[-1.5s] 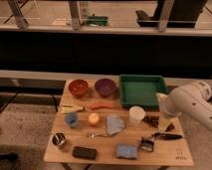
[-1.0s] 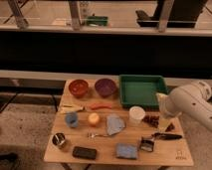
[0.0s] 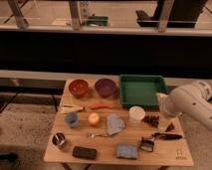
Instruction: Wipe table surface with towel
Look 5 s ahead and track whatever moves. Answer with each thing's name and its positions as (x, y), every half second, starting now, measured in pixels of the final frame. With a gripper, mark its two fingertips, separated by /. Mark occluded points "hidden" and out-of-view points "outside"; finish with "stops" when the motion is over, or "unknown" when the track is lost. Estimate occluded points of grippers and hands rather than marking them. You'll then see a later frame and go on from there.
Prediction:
robot's right gripper: (160, 126)/(156, 96) (160, 126)/(156, 96) (160, 126)/(156, 96) (160, 126)/(156, 96) (152, 127)/(148, 102) (146, 132)/(142, 107) (139, 137)/(133, 112) (134, 144)/(128, 120) (133, 145)/(127, 121) (133, 144)/(127, 120) (134, 144)/(129, 120)

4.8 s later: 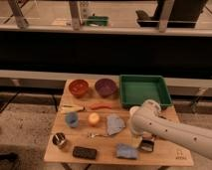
robot's right gripper: (134, 144)/(128, 120) (135, 144)/(130, 121) (136, 143)/(131, 122) (136, 143)/(132, 125) (135, 142)/(132, 128) (132, 141)/(130, 132) (132, 142)/(130, 132) (131, 144)/(129, 133) (130, 146)/(126, 122) (126, 140)/(121, 116) (121, 134)/(116, 112)

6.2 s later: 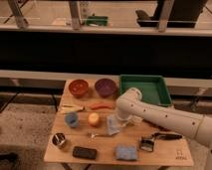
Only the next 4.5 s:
robot's right gripper: (117, 129)/(115, 118) (118, 129)/(115, 118) (118, 127)/(116, 122) (118, 125)/(118, 124) (118, 125)/(118, 123) (116, 127)/(114, 120) (116, 132)/(109, 113) stops

